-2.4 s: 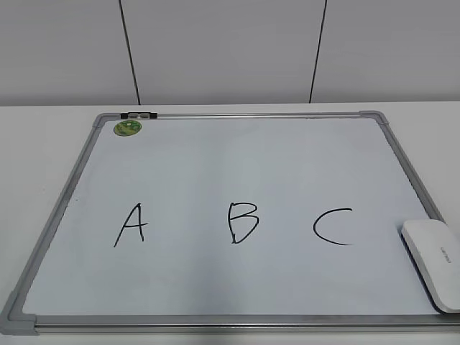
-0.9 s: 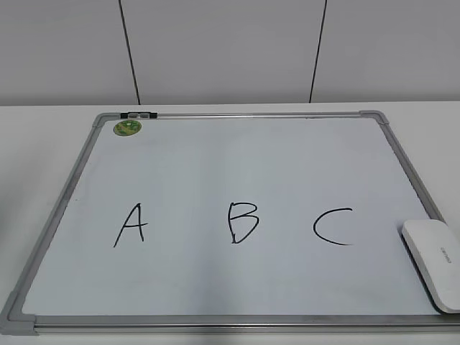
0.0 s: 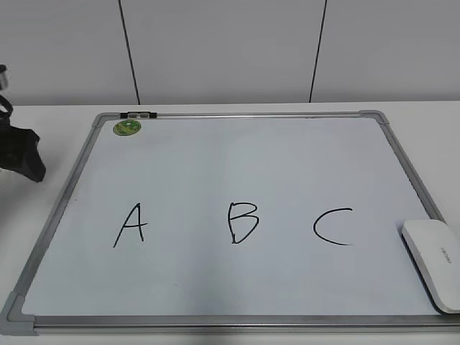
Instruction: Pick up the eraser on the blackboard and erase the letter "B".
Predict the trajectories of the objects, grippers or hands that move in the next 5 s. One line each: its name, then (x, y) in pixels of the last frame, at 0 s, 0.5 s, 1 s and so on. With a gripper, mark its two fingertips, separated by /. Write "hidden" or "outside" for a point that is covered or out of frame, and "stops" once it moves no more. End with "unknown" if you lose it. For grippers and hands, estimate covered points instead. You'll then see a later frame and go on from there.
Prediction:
left gripper: (0, 183)/(40, 181) (23, 189)/(58, 186) (42, 195)/(69, 192) (48, 198)/(70, 195) (51, 198)/(68, 197) (56, 199)/(68, 198) stops
right gripper: outside outside outside outside outside outside outside outside (443, 258)/(459, 254) (431, 263)/(459, 260) (421, 270)/(459, 266)

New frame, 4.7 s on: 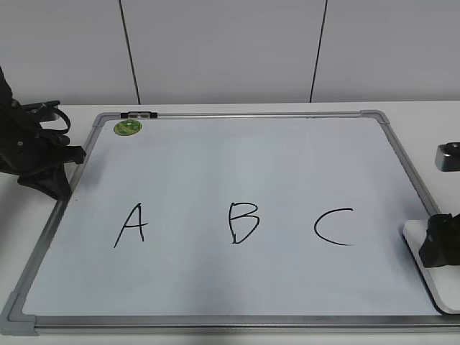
white eraser: (438, 265) (438, 265) (438, 258) (423, 209) (340, 186) (275, 199) (263, 205) (252, 211) (222, 231) (236, 221) (264, 203)
right gripper: (424, 267)/(459, 263) (420, 272)/(459, 267) (421, 264)/(459, 257) (404, 212)/(443, 203) (319, 192)/(357, 178) (259, 208)/(292, 187) (250, 214)/(280, 193) (239, 221)/(270, 198) (210, 243)/(240, 217) (224, 232)/(254, 209) (250, 212)/(282, 192)

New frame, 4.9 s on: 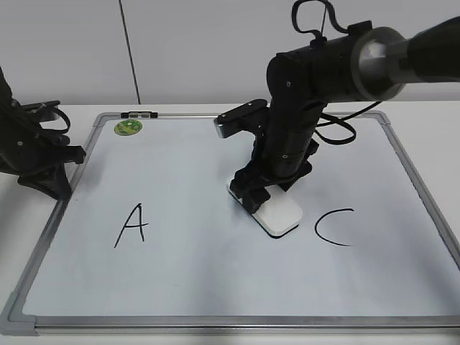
white eraser: (264, 203) (264, 203) (243, 216) (255, 204) (274, 171) (308, 130) (368, 120) (408, 143) (401, 166) (399, 172) (399, 178)
right gripper: (250, 212)/(282, 192) (251, 212)/(282, 191) (230, 226)/(260, 203) (243, 215)/(273, 191) (261, 180)/(291, 158) (293, 139)/(327, 118) (350, 126)/(389, 110) (388, 145)/(433, 138) (383, 168)/(426, 163) (381, 174)/(424, 171) (382, 174)/(426, 171)

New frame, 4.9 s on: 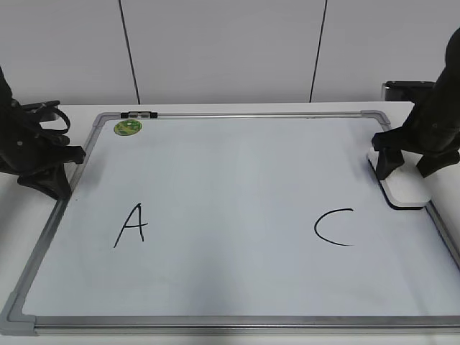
left gripper: (58, 200)/(68, 199) (57, 200)/(68, 199) (31, 157)/(60, 155) outside outside outside outside outside outside outside outside
right gripper: (379, 180)/(423, 177) (394, 144)/(442, 142) (420, 118)/(459, 116) outside outside outside outside outside outside outside outside

